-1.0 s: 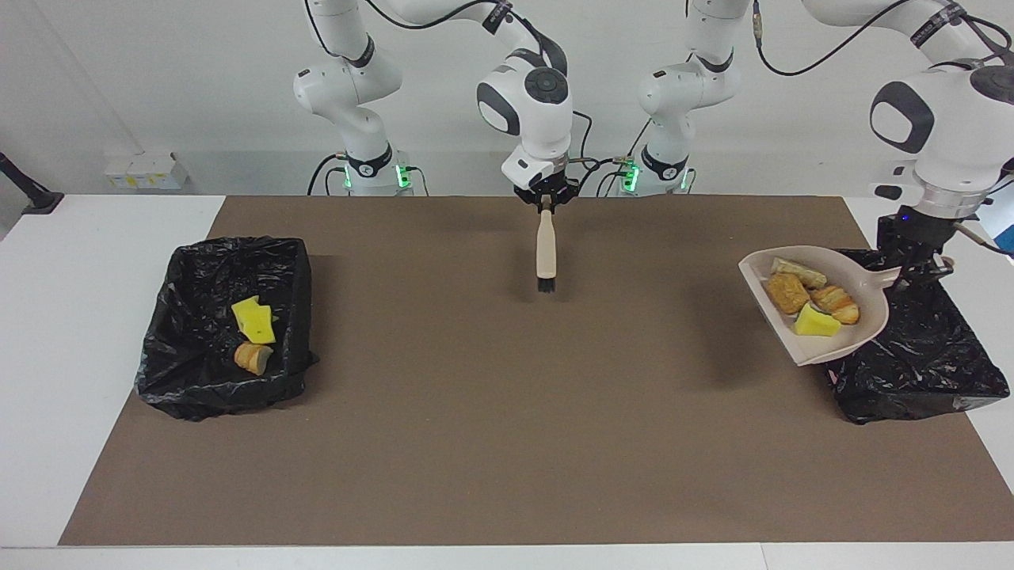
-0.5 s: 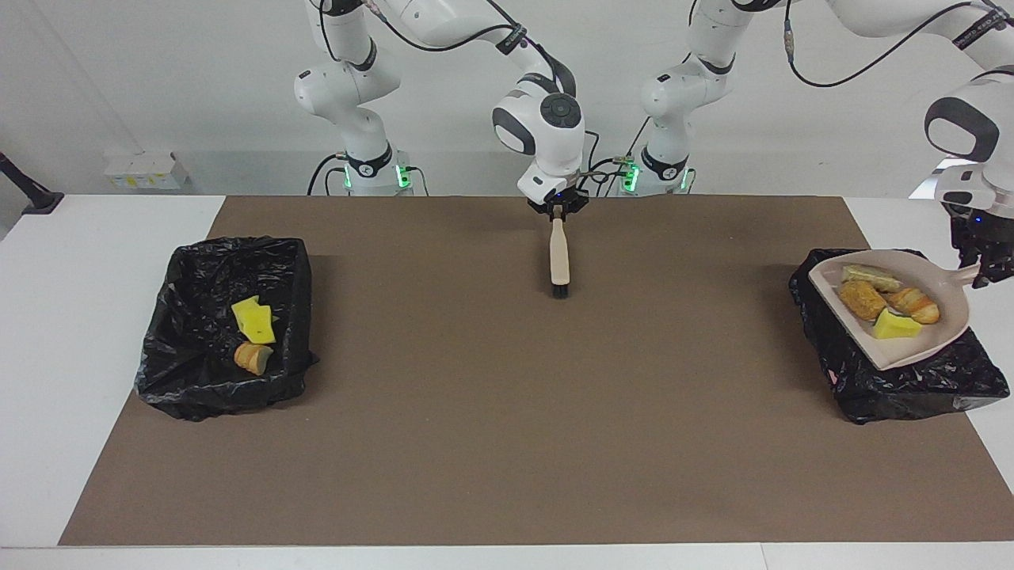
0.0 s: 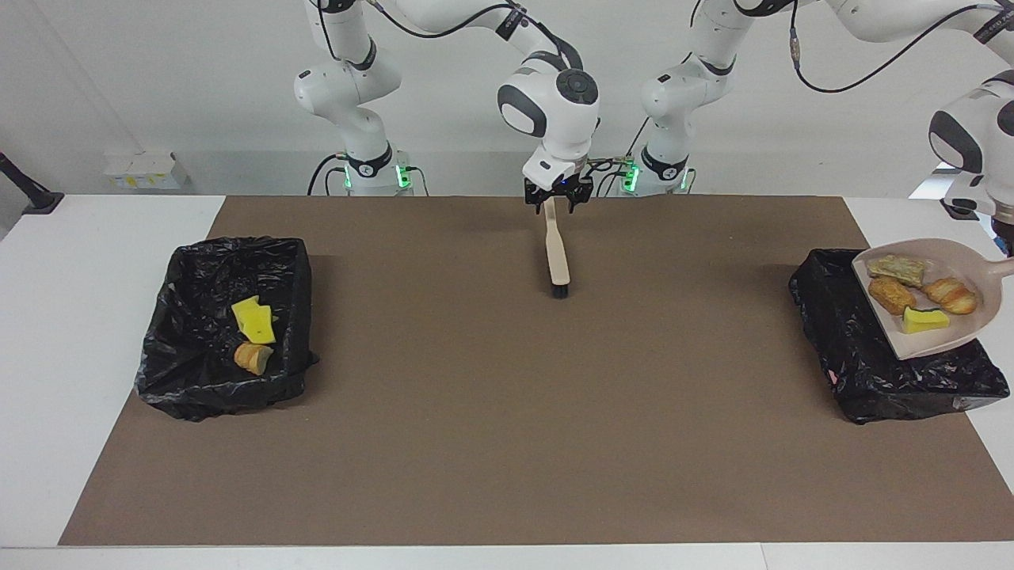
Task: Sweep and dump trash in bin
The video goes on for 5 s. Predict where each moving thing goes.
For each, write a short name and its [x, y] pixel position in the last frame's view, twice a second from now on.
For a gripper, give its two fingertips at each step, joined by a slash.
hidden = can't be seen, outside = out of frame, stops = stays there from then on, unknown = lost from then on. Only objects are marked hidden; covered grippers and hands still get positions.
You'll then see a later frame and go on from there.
beige dustpan: [932, 295] [946, 288] [955, 285] [965, 273] [950, 276] [858, 330] [753, 385] [683, 403] [627, 397] [616, 391] [602, 386]
brown bread roll: [890, 295] [864, 315] stops
golden croissant: [949, 295] [926, 299] [913, 309] [896, 313] stops
pale bread piece: [897, 268] [873, 291] [879, 294] stops
yellow sponge piece: [924, 320] [902, 326] [891, 332] stops
robot's left gripper: outside outside outside outside outside [935, 280]/[950, 293] [802, 328]/[817, 339] [710, 340]/[726, 348] [633, 333]/[649, 336] [611, 327]/[627, 329] [605, 324]/[621, 327]
robot's right gripper: [540, 212]/[568, 211] [494, 204]/[537, 199] [415, 226]/[462, 213] [314, 230]/[370, 221] [276, 231]/[335, 226] [226, 219]/[284, 218] [232, 204]/[290, 202] stops

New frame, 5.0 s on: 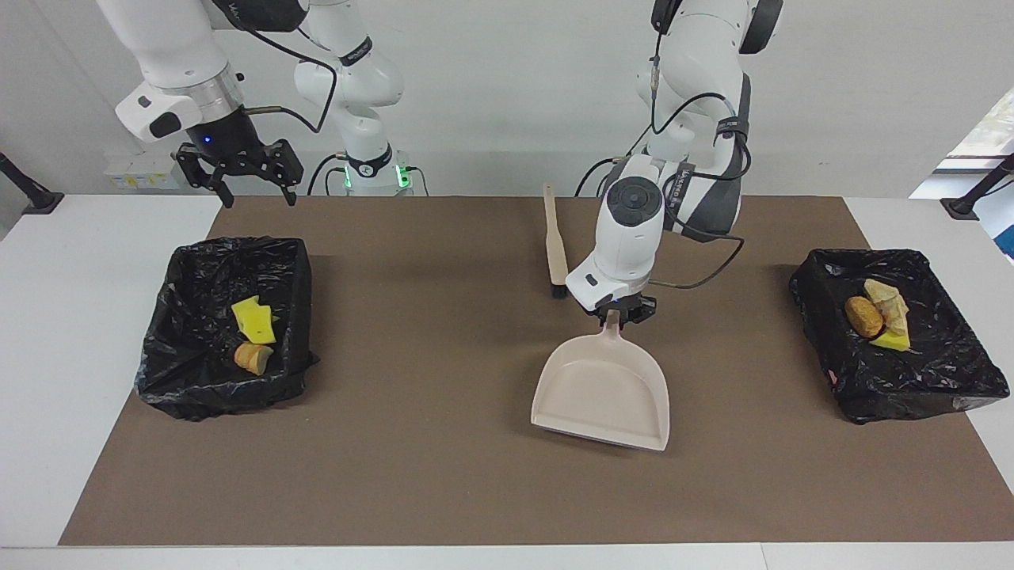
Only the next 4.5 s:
beige dustpan: [602, 386] [597, 385] [597, 385] [597, 385] [591, 382] [557, 382] stops
robot's left gripper: [605, 324]/[621, 327] [602, 322]/[618, 325] [602, 322]/[617, 325] [602, 322]/[617, 325] [594, 320]/[610, 322] [555, 327]/[570, 328] [550, 330]/[583, 332] [630, 309]/[682, 312] [704, 221]/[761, 228] [734, 178]/[792, 184]

